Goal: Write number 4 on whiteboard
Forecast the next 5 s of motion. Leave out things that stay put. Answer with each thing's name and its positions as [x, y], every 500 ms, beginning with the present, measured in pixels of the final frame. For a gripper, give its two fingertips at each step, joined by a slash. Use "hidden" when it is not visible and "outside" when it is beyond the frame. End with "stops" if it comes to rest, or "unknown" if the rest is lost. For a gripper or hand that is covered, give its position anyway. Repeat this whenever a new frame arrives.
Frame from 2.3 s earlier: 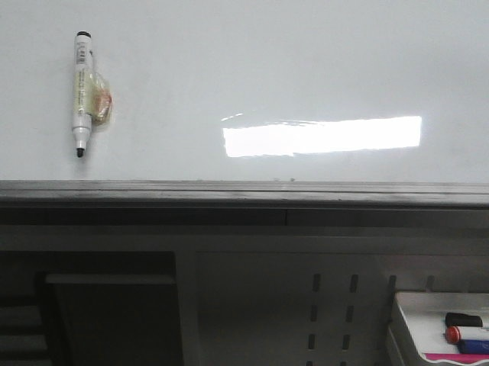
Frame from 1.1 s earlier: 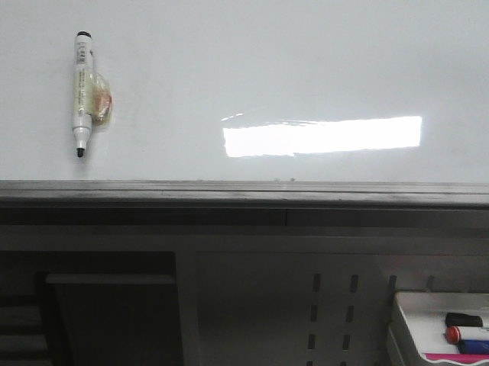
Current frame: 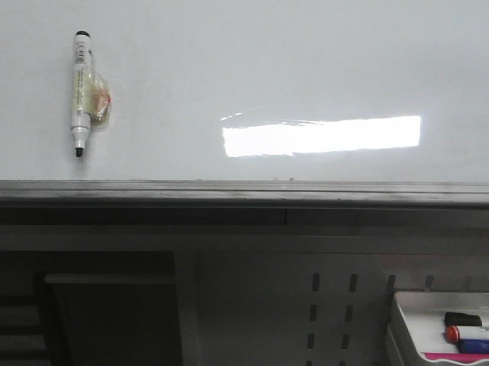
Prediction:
white marker with taped magnet: [83, 94] [83, 94] [83, 94] [103, 76] [120, 63] [127, 67] [156, 65] [194, 50] [251, 46] [254, 63] [210, 89]
left gripper: outside outside [87, 109]/[75, 101] [95, 117]/[77, 99] [99, 128]/[77, 96] [95, 140]/[74, 96] [90, 124]/[56, 64] [69, 105]/[21, 45] [58, 98]/[7, 48] [75, 113]/[30, 68] [104, 140]/[70, 102]
right gripper: outside outside outside outside outside [202, 44]/[263, 50] [140, 36]/[196, 41] [190, 28]/[218, 33] [249, 25]/[271, 30] [251, 41]/[275, 46] [204, 62]/[233, 67]

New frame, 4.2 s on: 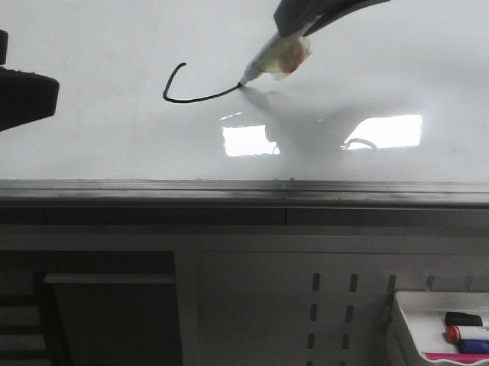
white marker with taped magnet: [280, 48] [237, 73] [193, 99] [149, 124] [107, 86] [95, 88] [97, 96] stops
left gripper: [57, 98]/[7, 48] [87, 124]/[46, 82] [116, 150]/[85, 116] [145, 176]/[125, 149] [116, 134]/[92, 124] [109, 126]/[105, 74] [119, 127]/[105, 73] outside outside outside outside
right gripper: [279, 27]/[300, 33] [232, 49]/[258, 54] [186, 71]/[216, 76] [139, 93]/[174, 98] [112, 50]/[226, 47] outside outside outside outside outside outside

